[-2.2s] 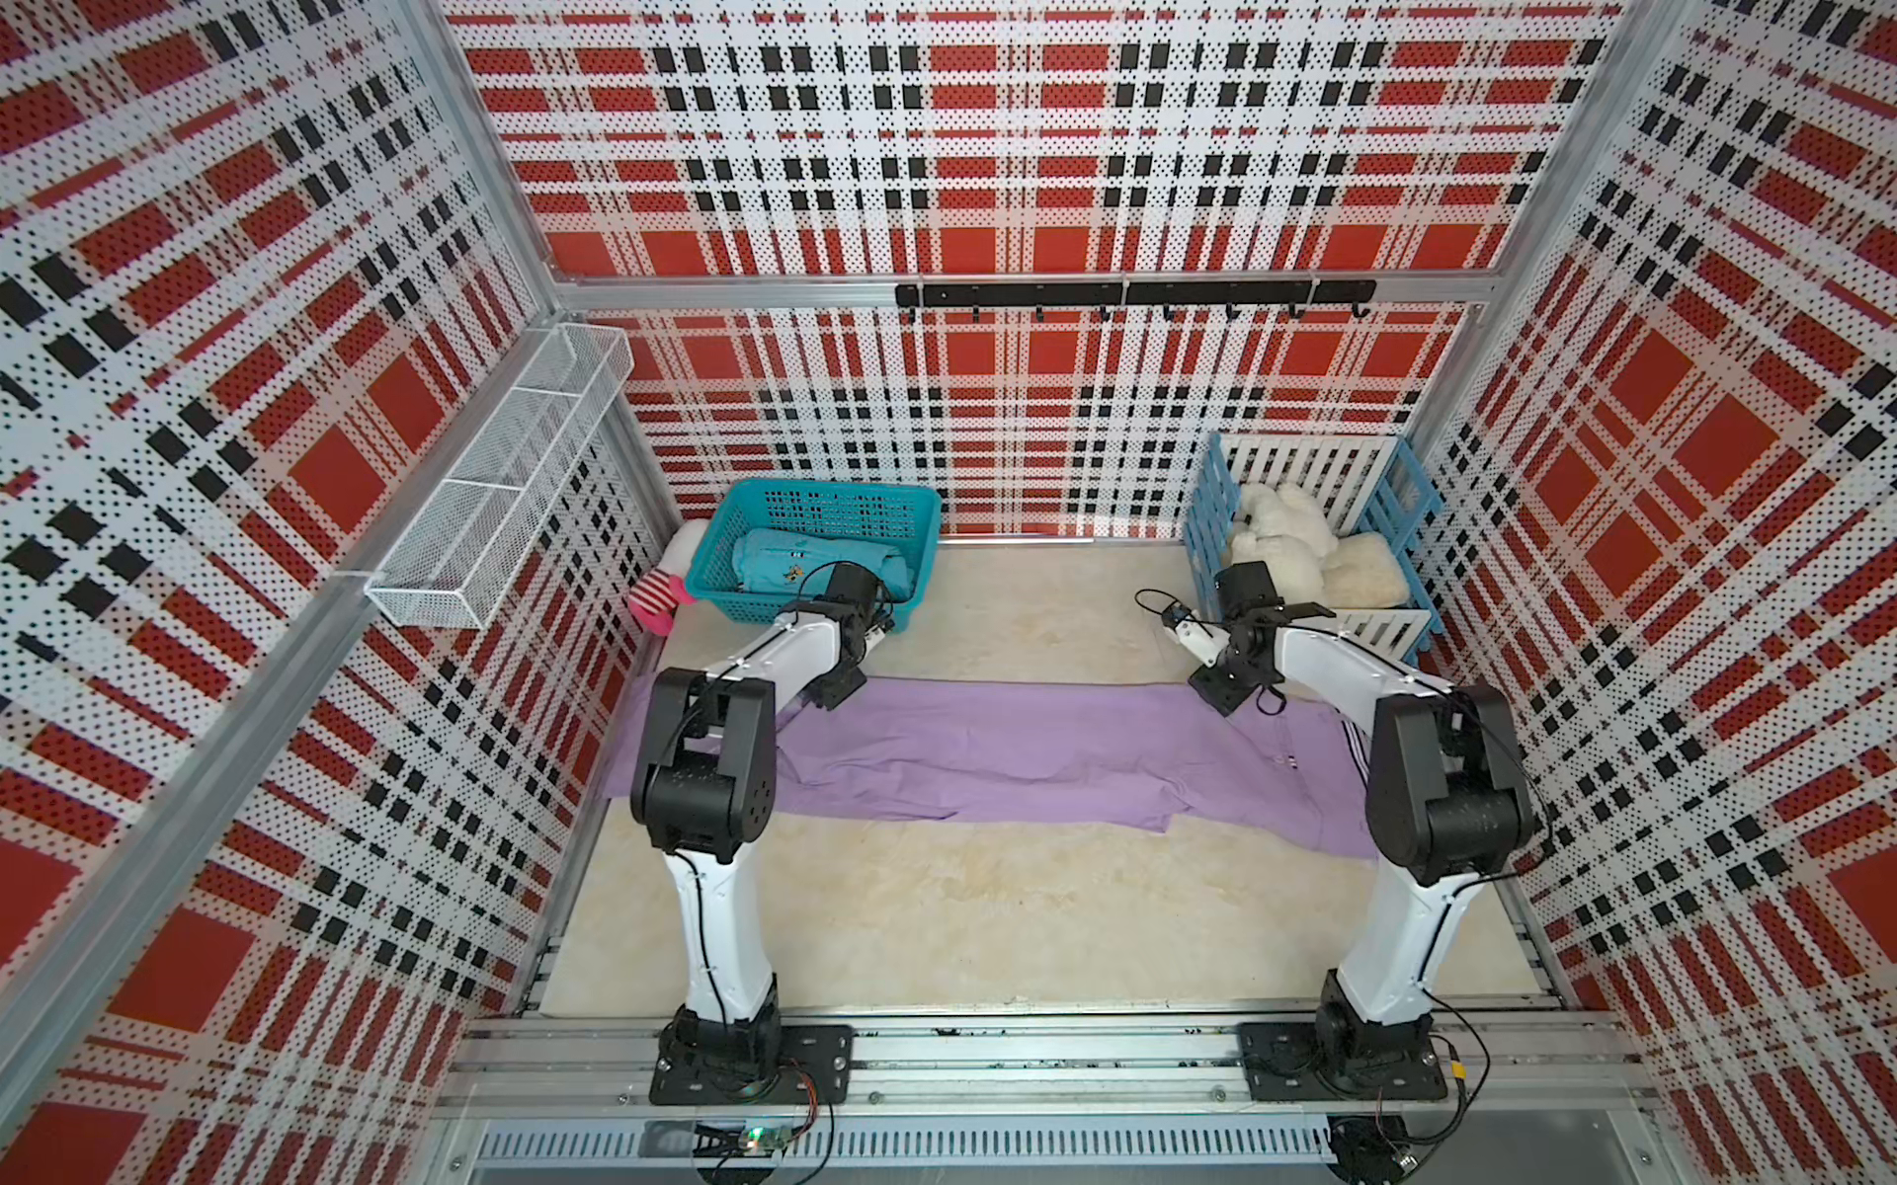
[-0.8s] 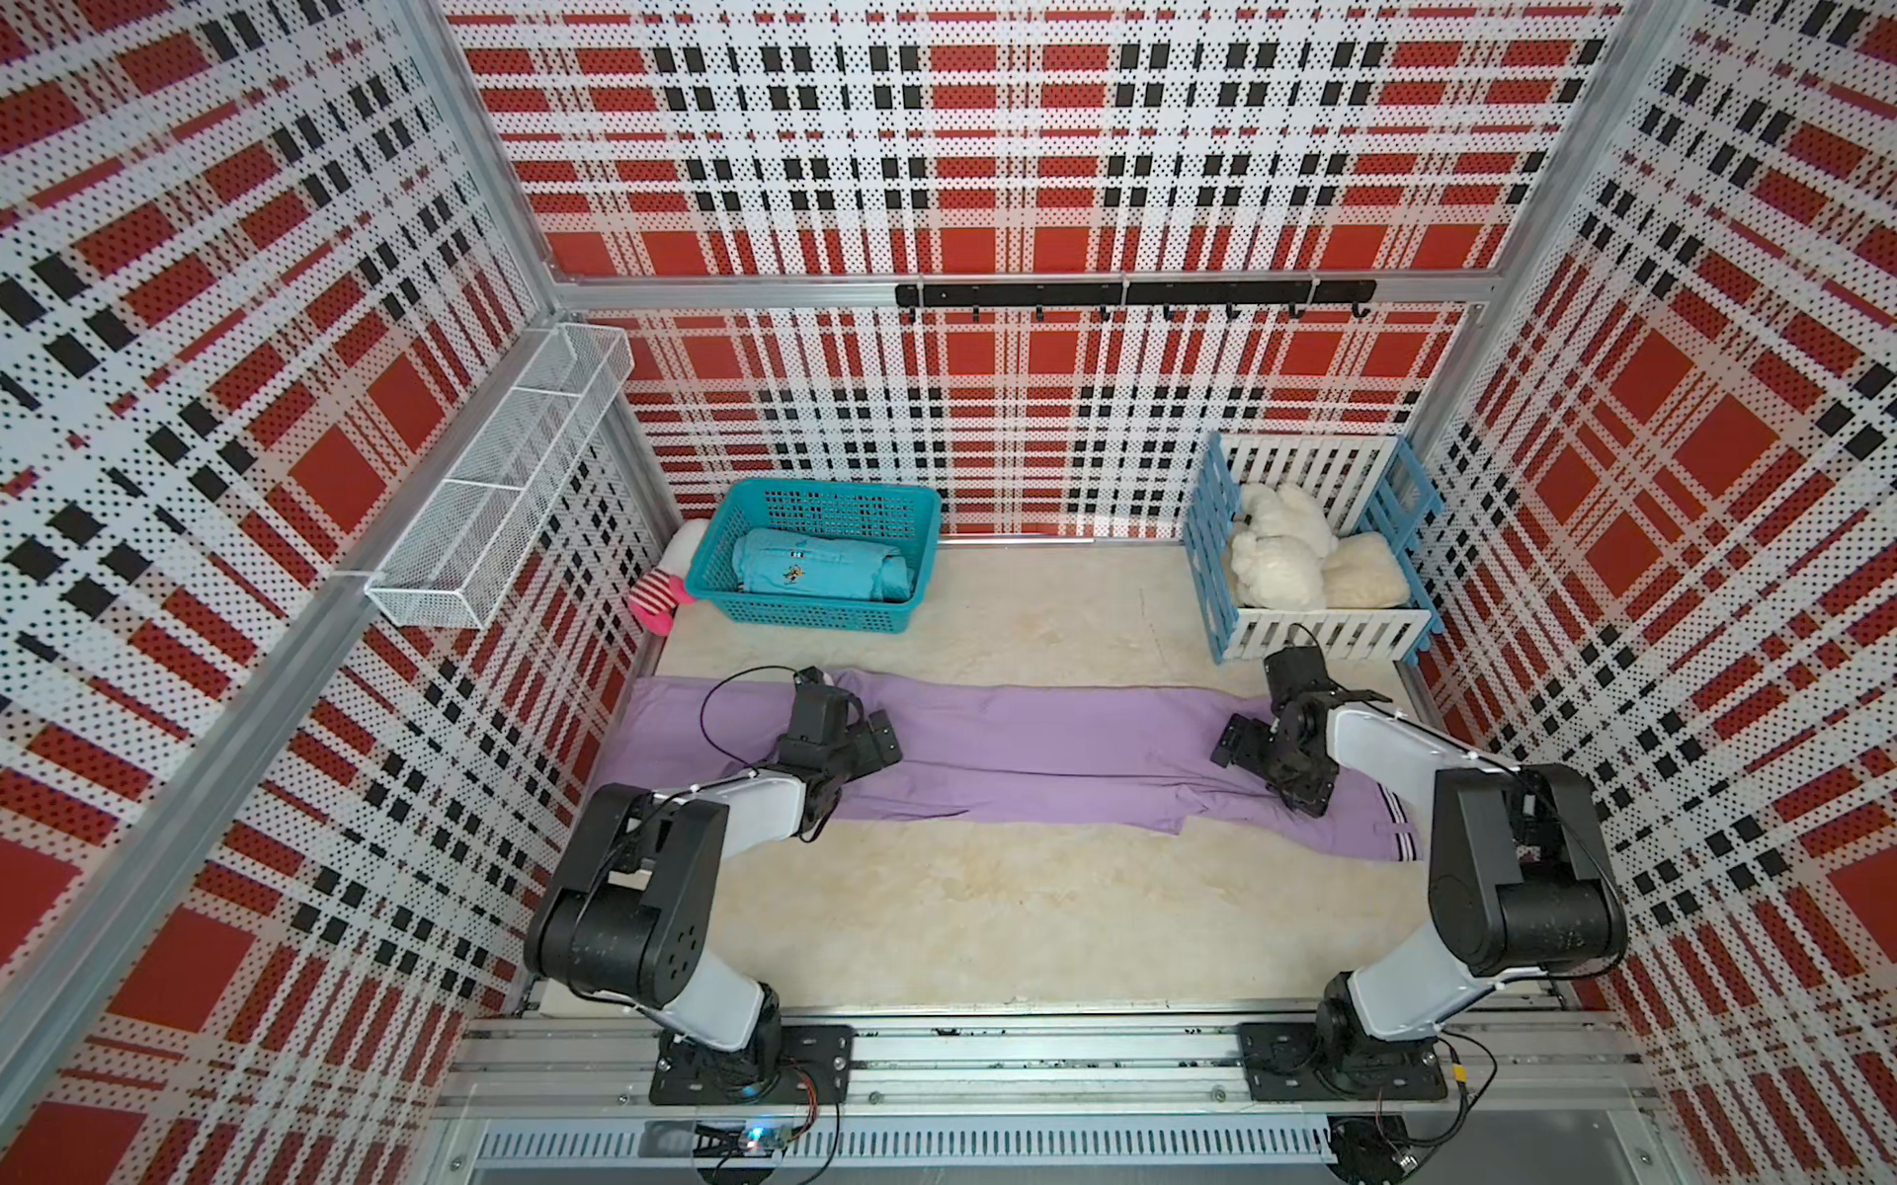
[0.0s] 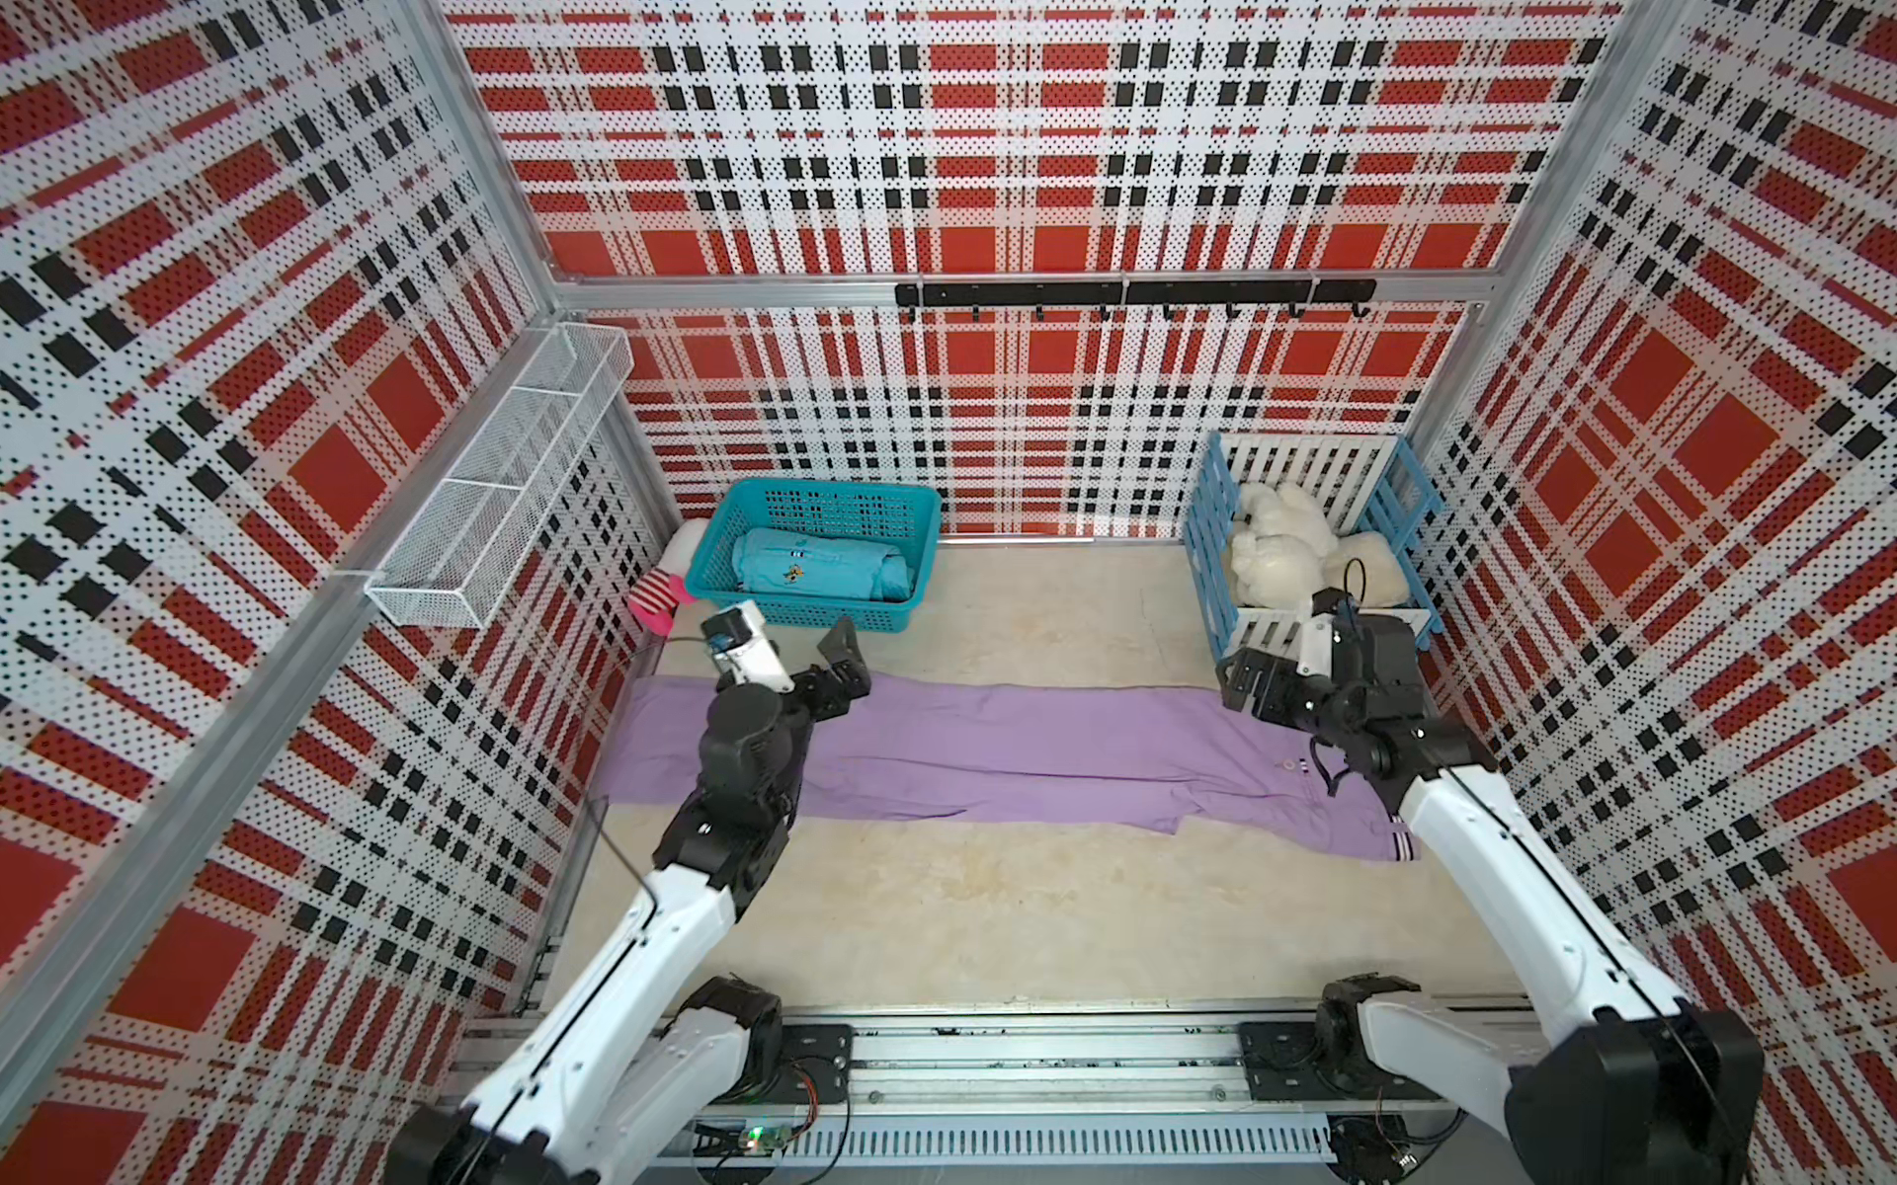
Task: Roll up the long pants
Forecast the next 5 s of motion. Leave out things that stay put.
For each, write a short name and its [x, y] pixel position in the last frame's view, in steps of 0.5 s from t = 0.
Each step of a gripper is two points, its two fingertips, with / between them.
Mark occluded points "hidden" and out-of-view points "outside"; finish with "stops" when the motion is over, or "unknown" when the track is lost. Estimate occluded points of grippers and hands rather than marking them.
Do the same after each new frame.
purple long pants: [1008, 752] [1008, 752] [1061, 750] stops
robot's left gripper: [772, 645]/[844, 620] [784, 650]/[854, 630] [787, 672]/[856, 647] [706, 699]/[763, 651] [691, 733]/[732, 677] [674, 758]/[715, 717] [700, 778]/[727, 759] [700, 781]/[723, 766] [703, 775]/[720, 765] [717, 762]/[718, 762] [639, 706]/[640, 705]
robot's right gripper: [1219, 668]/[1288, 687] [1223, 771]/[1224, 772] [1328, 762]/[1329, 763] [1213, 640]/[1231, 640] [1102, 751]/[1115, 747] [1091, 740]/[1103, 734] [1099, 756]/[1110, 752] stops

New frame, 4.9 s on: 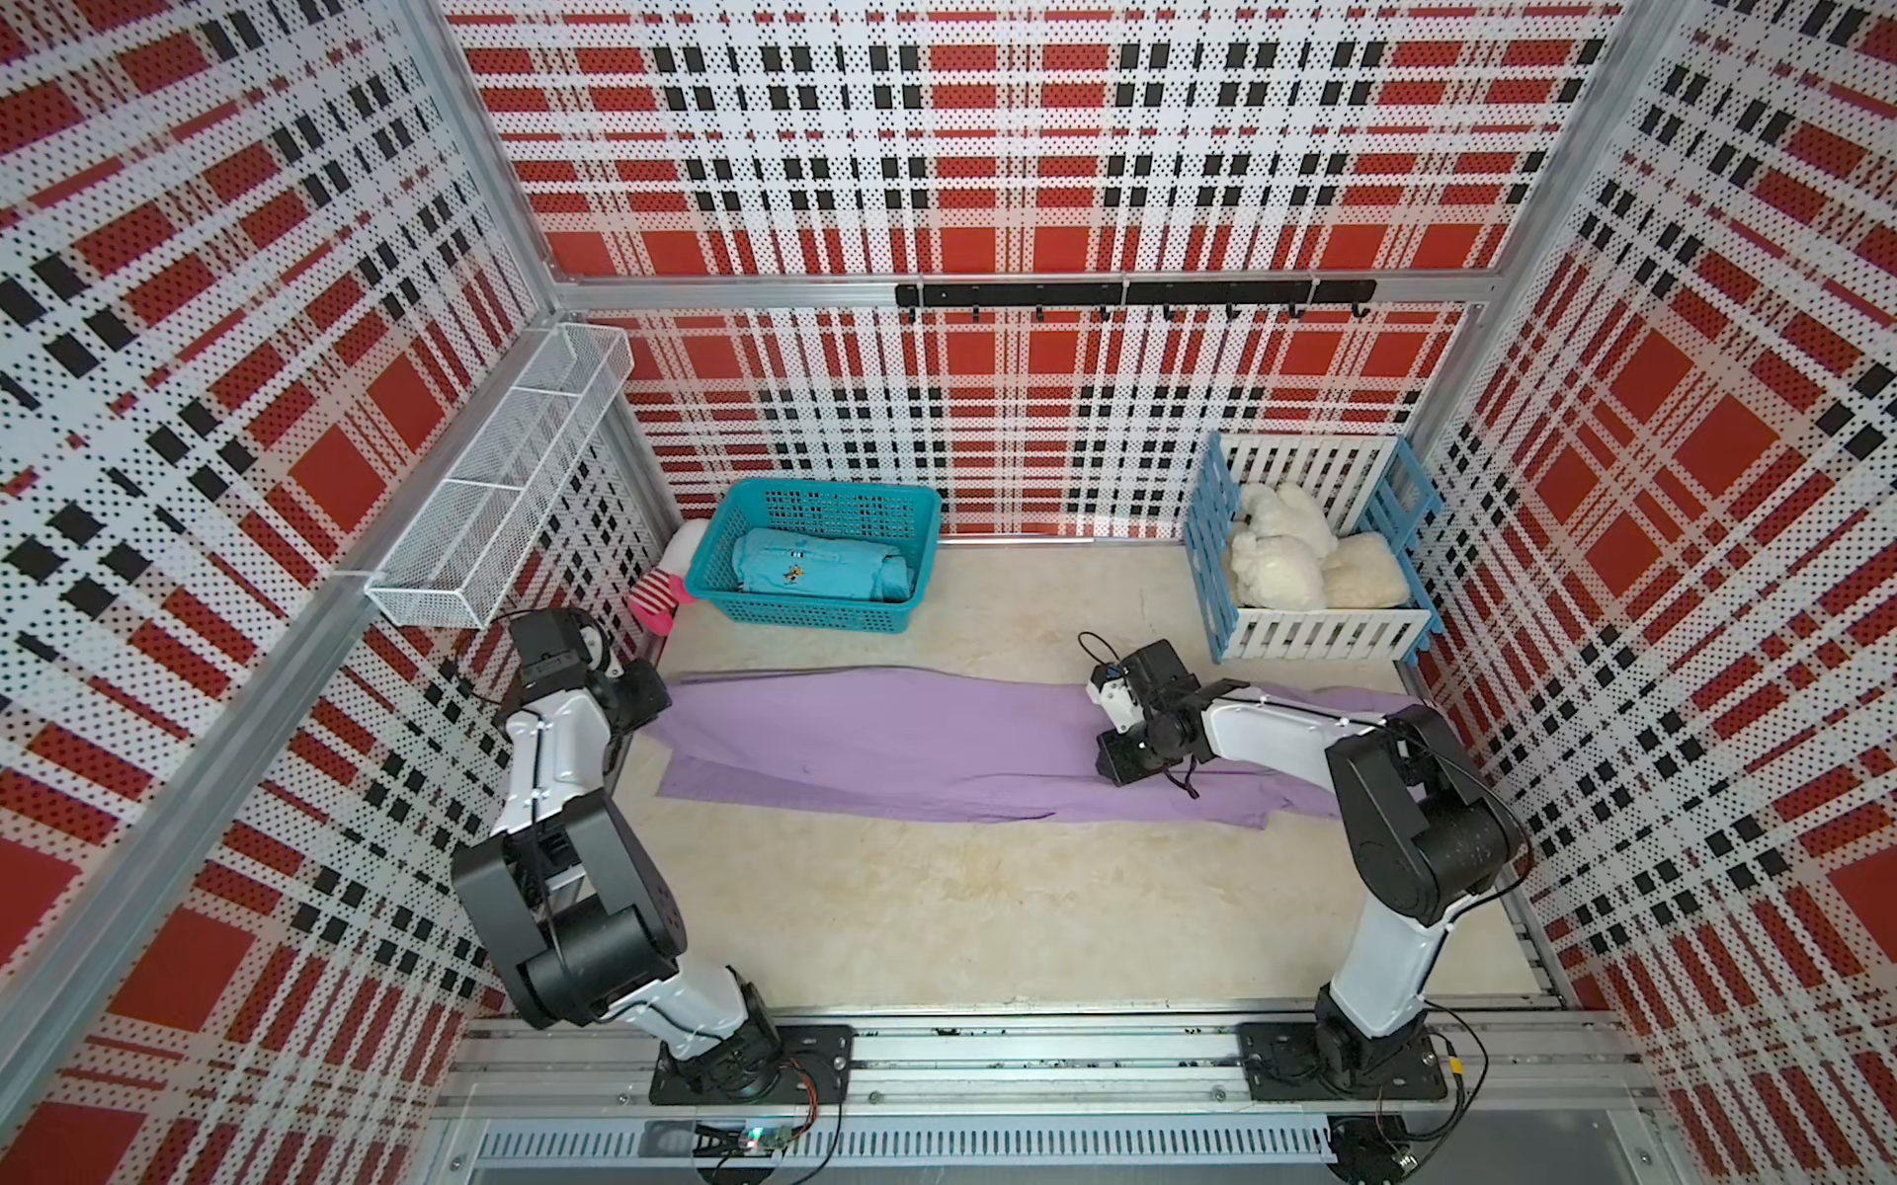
robot's left gripper: [647, 701]/[648, 700] [640, 741]/[642, 740] [613, 766]/[650, 739] [748, 782]/[780, 756] [706, 768]/[731, 739] [646, 767]/[678, 718] [633, 830]/[646, 765] [623, 821]/[637, 760] [614, 828]/[632, 766] [650, 803]/[679, 747] [648, 803]/[687, 748]
robot's right gripper: [1100, 768]/[1108, 765] [1111, 763]/[1119, 760] [1127, 761]/[1138, 759] [1116, 733]/[1116, 733] [1109, 817]/[1110, 817] [1115, 763]/[1116, 763] [1112, 773]/[1114, 773] [1078, 760]/[1079, 760] [943, 765]/[944, 765] [968, 784]/[969, 784] [1010, 777]/[1011, 776]

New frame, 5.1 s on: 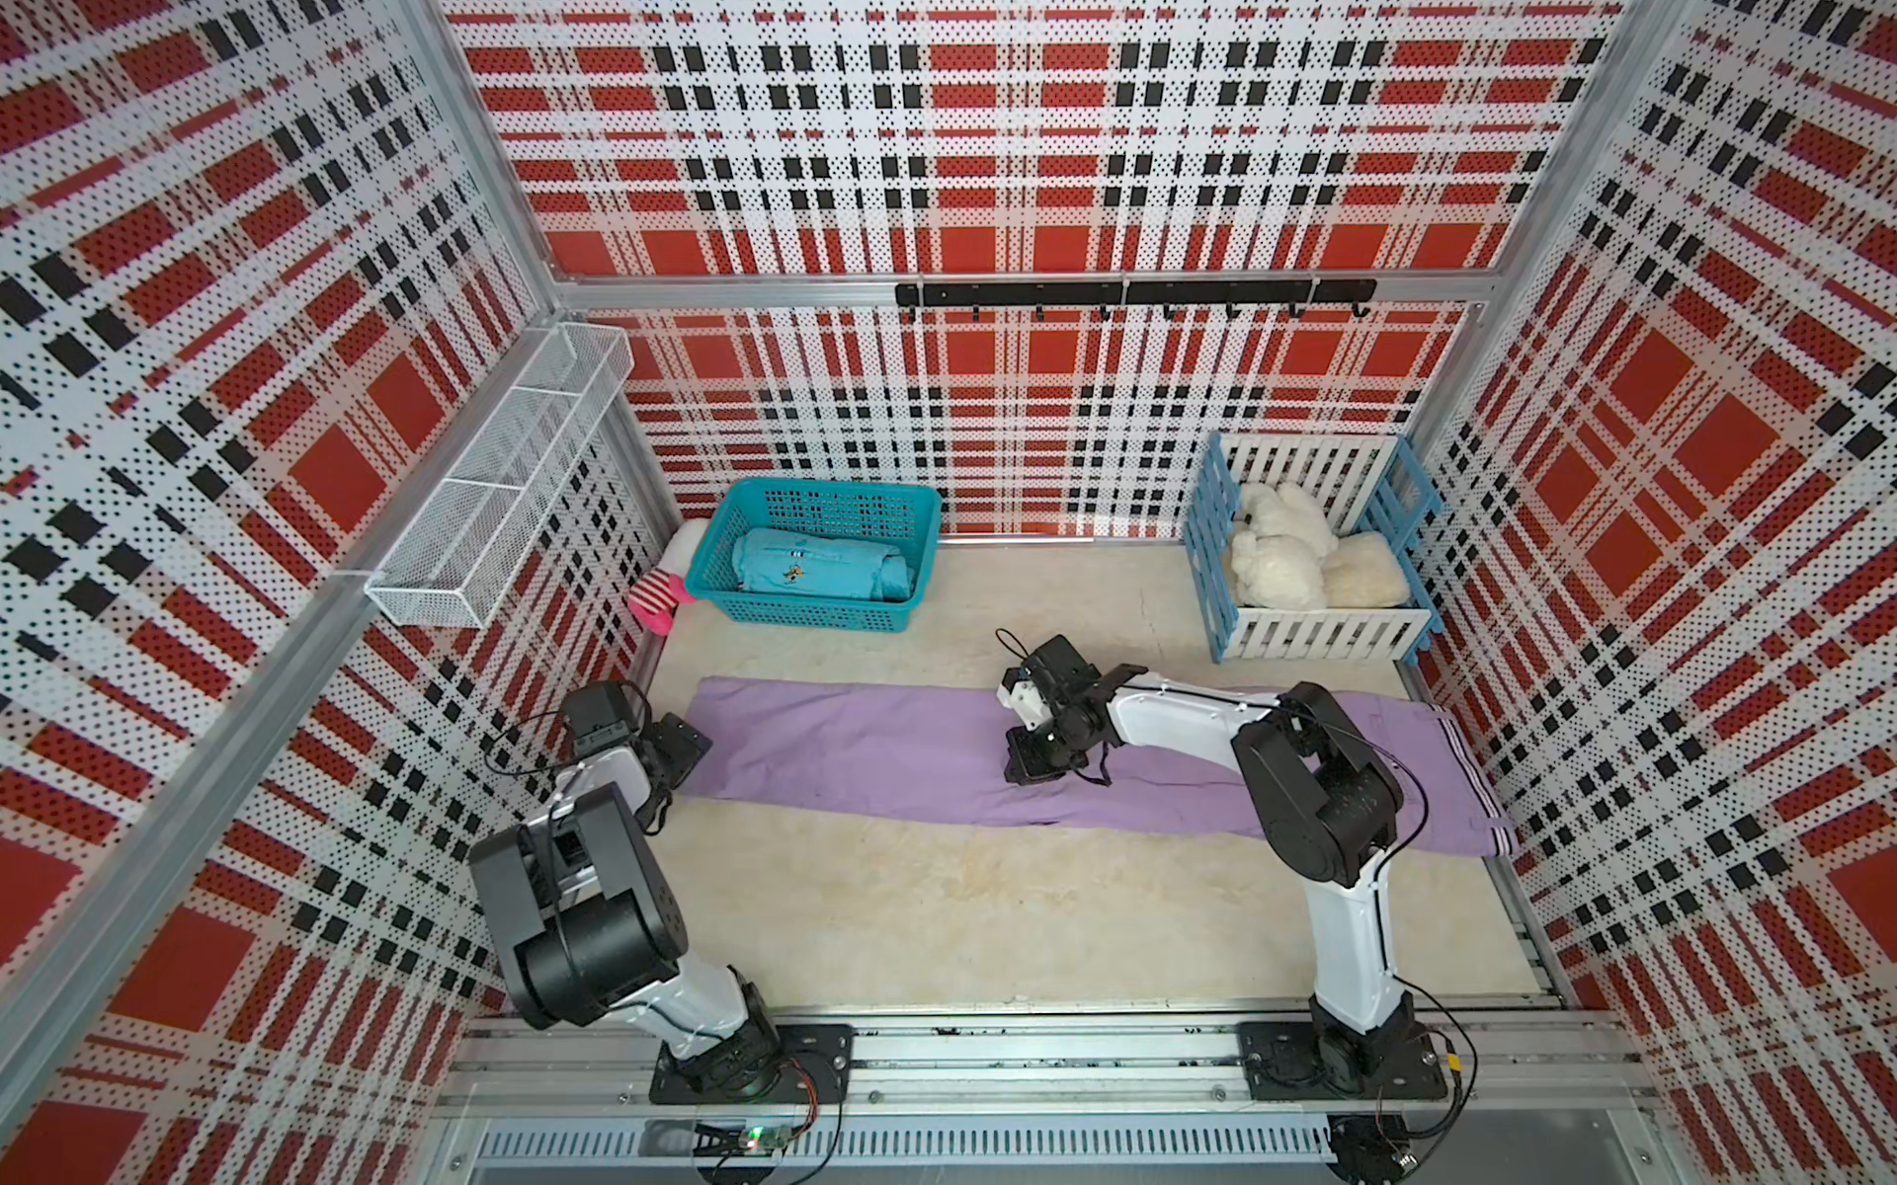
purple long pants: [1085, 758] [1085, 758] [1085, 758] [1085, 758] [1085, 758] [1085, 758] [1085, 758] [1092, 757] [1109, 759] [1129, 752] [1186, 750]
robot's left gripper: [652, 797]/[693, 744] [654, 793]/[694, 750] [662, 765]/[695, 735] [674, 757]/[714, 729] [647, 769]/[696, 741] [665, 764]/[710, 744] [693, 746]/[726, 734] [746, 729]/[748, 729] [770, 729]/[773, 728] [891, 626]/[894, 625] [1154, 603]/[1156, 602]
robot's right gripper: [1009, 777]/[1010, 777] [1013, 784]/[1014, 783] [1015, 785]/[1016, 784] [1016, 784]/[1017, 784] [1018, 783]/[1018, 783] [1019, 783]/[1020, 783] [1019, 783]/[1020, 783] [1019, 783]/[1020, 783] [1033, 778]/[1033, 778] [1085, 704]/[1086, 704] [1235, 651]/[1236, 651]

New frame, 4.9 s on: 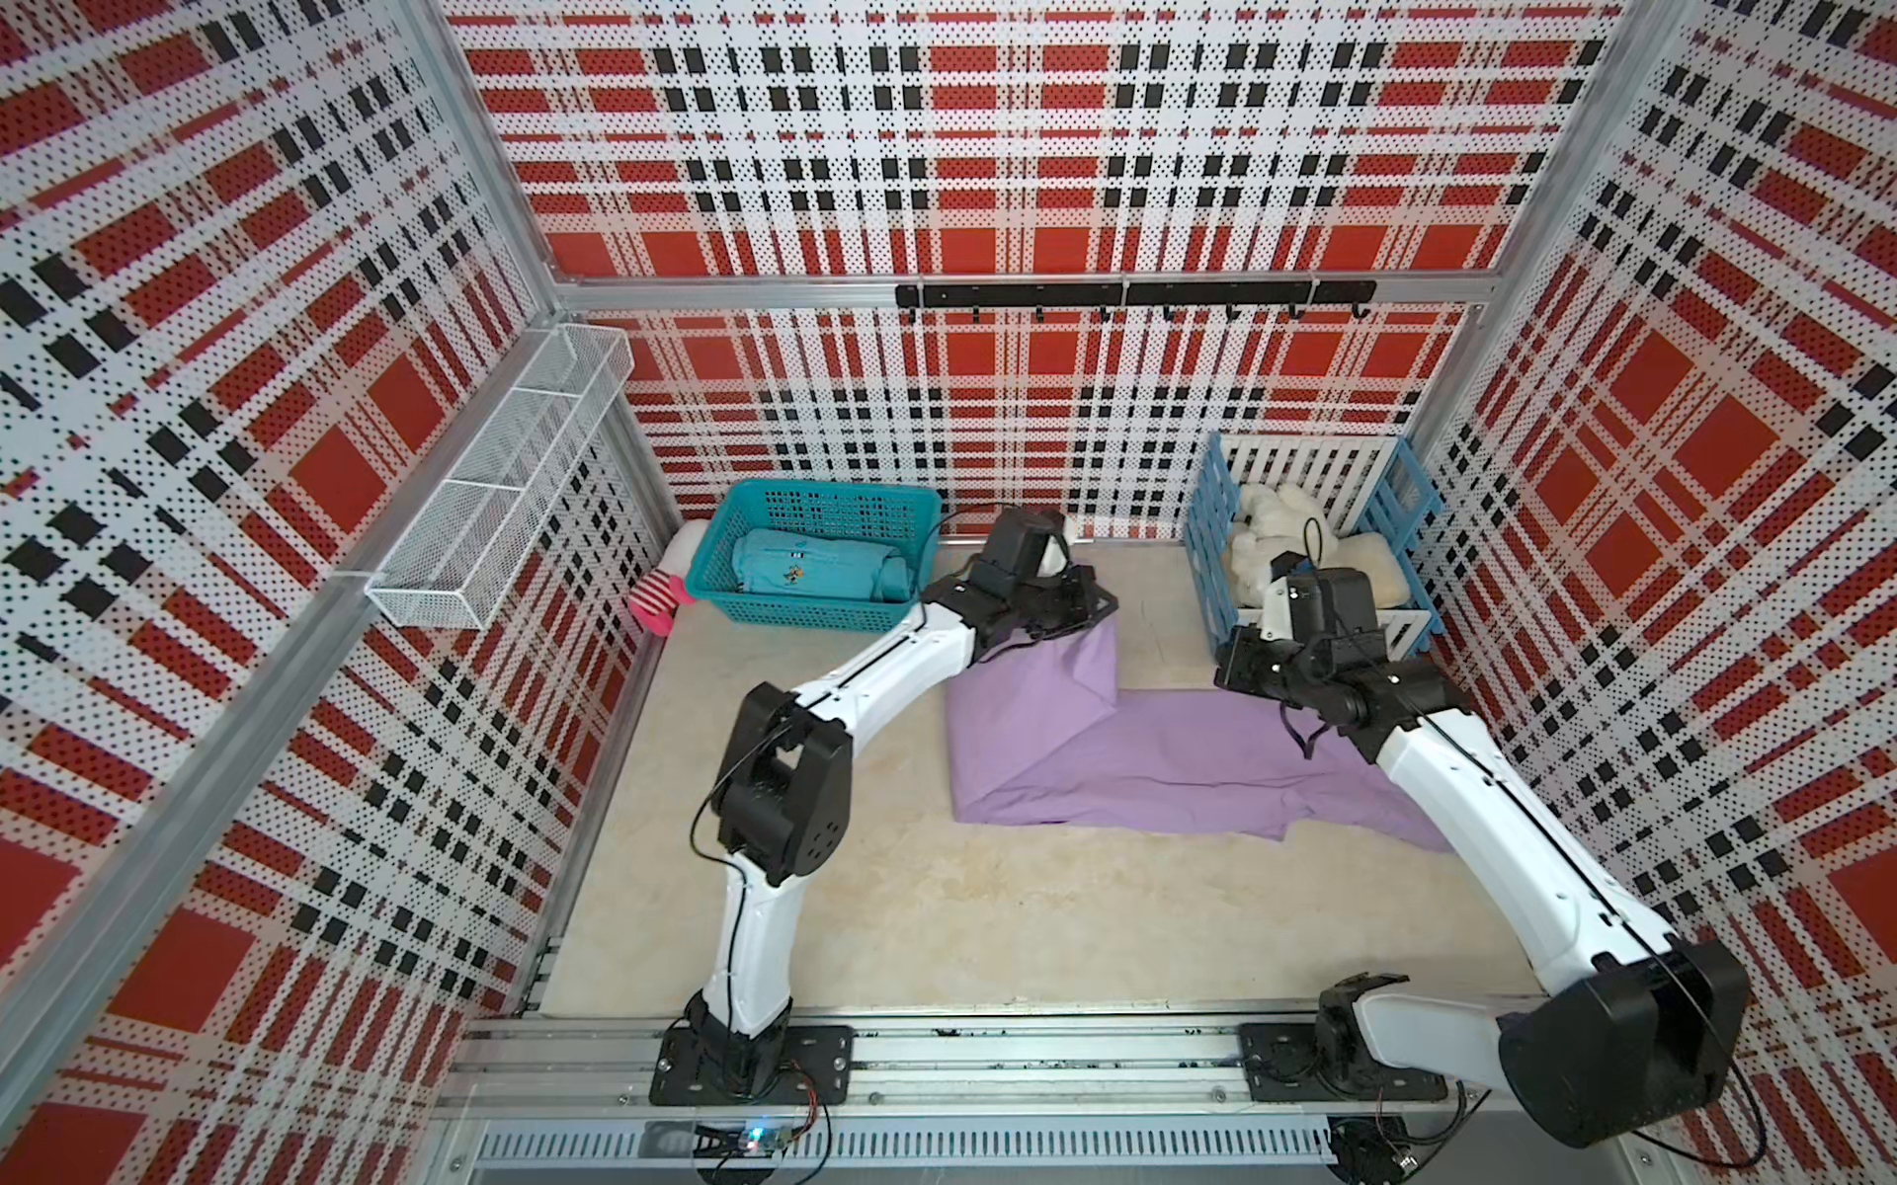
purple long pants: [1180, 750] [1209, 752] [1215, 761] [1215, 759] [1215, 757] [1215, 755] [1215, 755] [1215, 755] [1221, 753] [1254, 747] [1276, 754]
robot's left gripper: [1112, 601]/[1114, 600] [1218, 617]/[1221, 616] [1256, 703]/[1259, 702] [1224, 721]/[1243, 711] [1174, 647]/[1192, 636] [1100, 669]/[1119, 659] [1087, 670]/[1105, 661] stops
robot's right gripper: [1216, 653]/[1217, 653] [1253, 669]/[1279, 676] [1252, 707]/[1285, 717] [1248, 726]/[1282, 735] [1266, 702]/[1298, 712] [1283, 711]/[1310, 722] [1280, 715]/[1306, 727] [1268, 719]/[1286, 727] [1263, 720]/[1265, 720] [1354, 678]/[1356, 678] [1439, 707]/[1441, 707]

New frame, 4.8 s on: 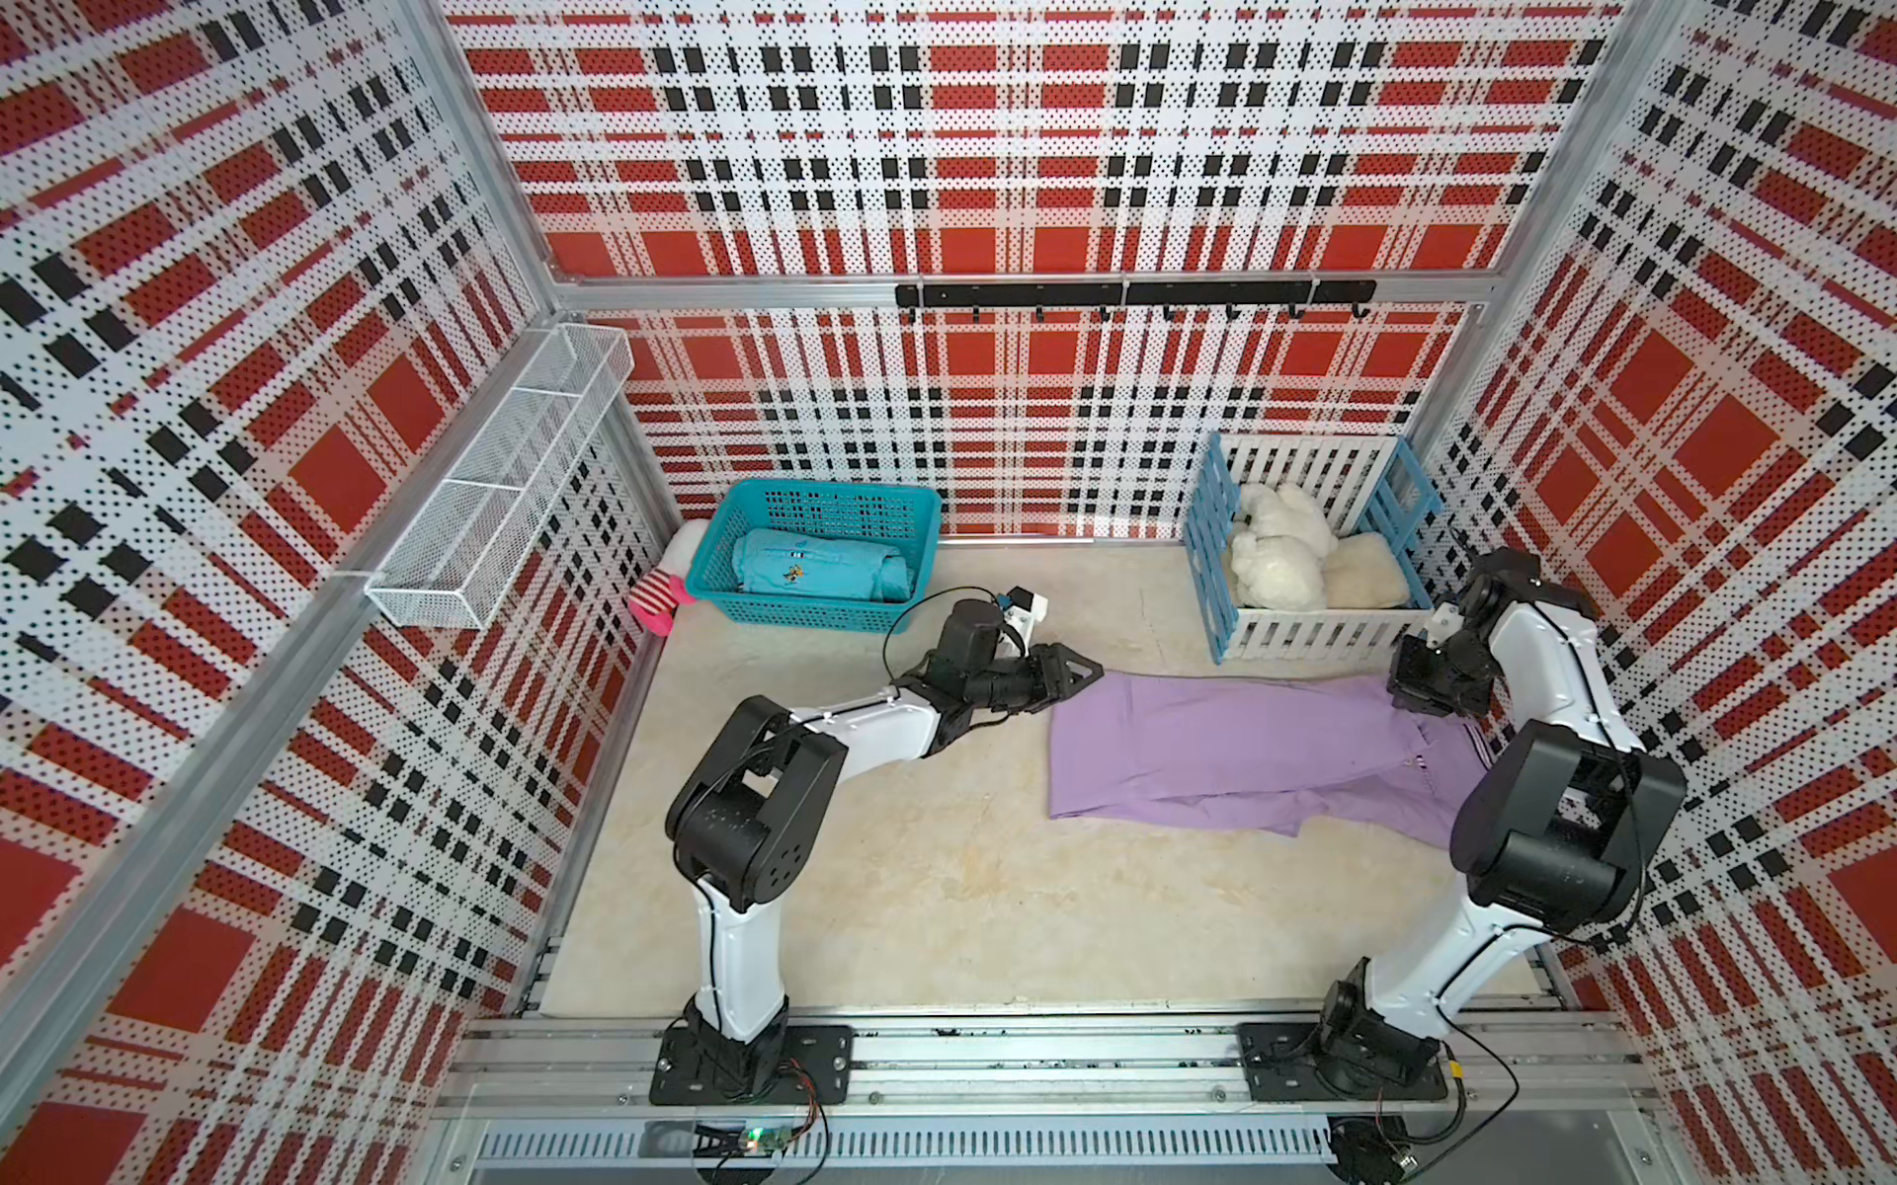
purple long pants: [1269, 752] [1286, 755] [1292, 758] [1292, 758] [1295, 758] [1295, 758] [1264, 769] [1251, 773] [1251, 779] [1200, 776] [1095, 774]
robot's left gripper: [1082, 677]/[1101, 669] [1083, 679]/[1101, 670] [1085, 680]/[1103, 672] [1120, 714]/[1139, 707] [1136, 703]/[1155, 696] [1148, 721]/[1166, 713] [1096, 761]/[1112, 754] [1013, 784]/[1033, 777] [1128, 741]/[1136, 740] [1079, 845]/[1087, 845] [1024, 796]/[1033, 795]
robot's right gripper: [1402, 702]/[1404, 703] [1474, 717]/[1476, 718] [1498, 737]/[1500, 738] [1497, 751]/[1500, 752] [1489, 756]/[1506, 760] [1493, 709]/[1531, 717] [1339, 707]/[1371, 709] [1296, 707]/[1327, 710] [1337, 744]/[1363, 748] [1287, 739]/[1308, 738] [1124, 723]/[1138, 710]

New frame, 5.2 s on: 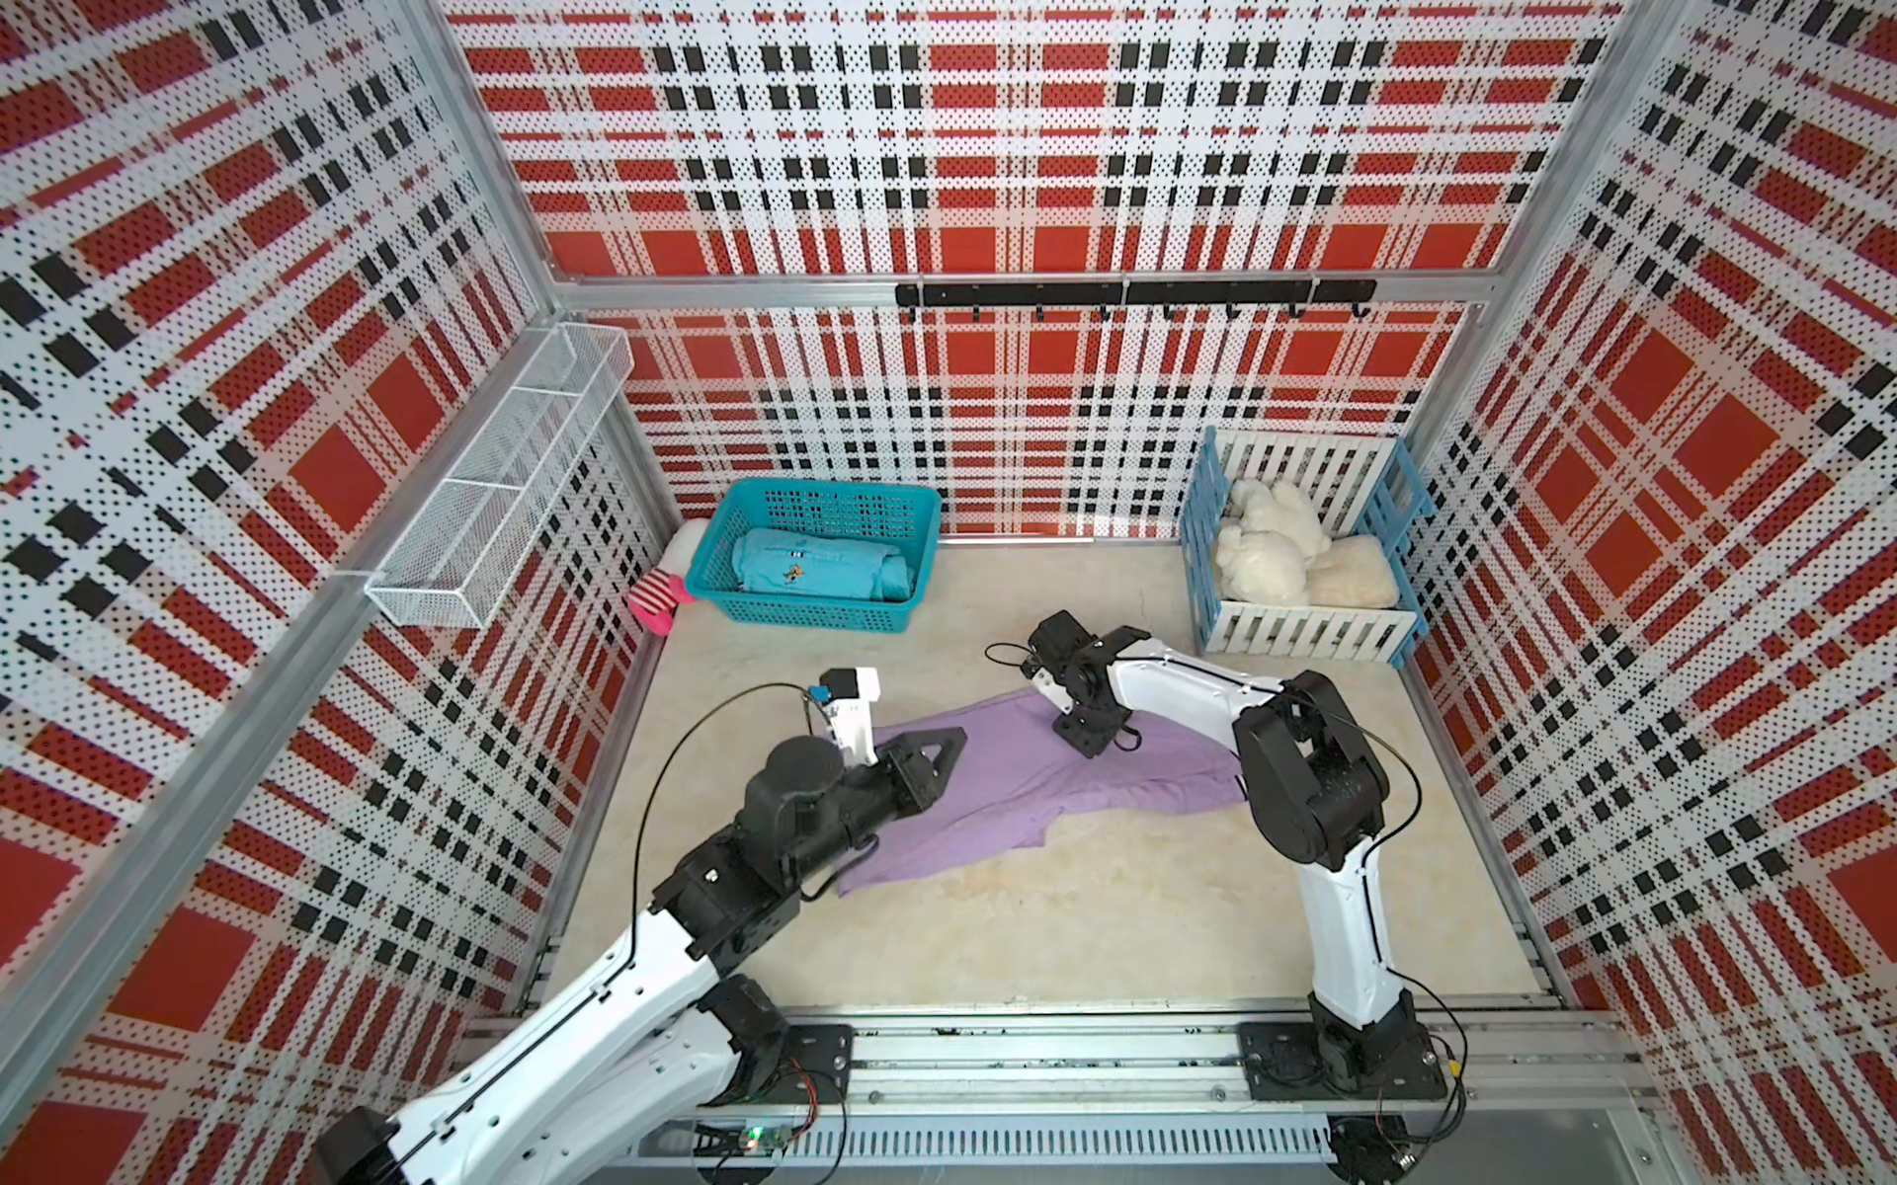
purple long pants: [1031, 779] [1026, 791] [1020, 785] [1025, 774] [1024, 790] [1023, 806] [1024, 815] [1029, 813] [1040, 803] [1072, 783] [1075, 783]
robot's left gripper: [953, 738]/[964, 734] [885, 736]/[898, 728] [895, 776]/[906, 769] [958, 790]/[967, 788] [1005, 910]/[1015, 909] [990, 678]/[999, 675] [1007, 707]/[1016, 704] [1053, 721]/[1062, 719] [1023, 768]/[1031, 765] [1009, 687]/[1018, 682] [1041, 635]/[1050, 632]
robot's right gripper: [1086, 741]/[1097, 726] [1084, 688]/[1105, 677] [1166, 839]/[1167, 839] [1182, 783]/[1183, 783] [1134, 674]/[1135, 674] [1130, 627]/[1131, 627] [1096, 733]/[1096, 733] [1099, 702]/[1100, 702] [1095, 748]/[1096, 748] [1100, 664]/[1101, 664] [1086, 778]/[1087, 778]

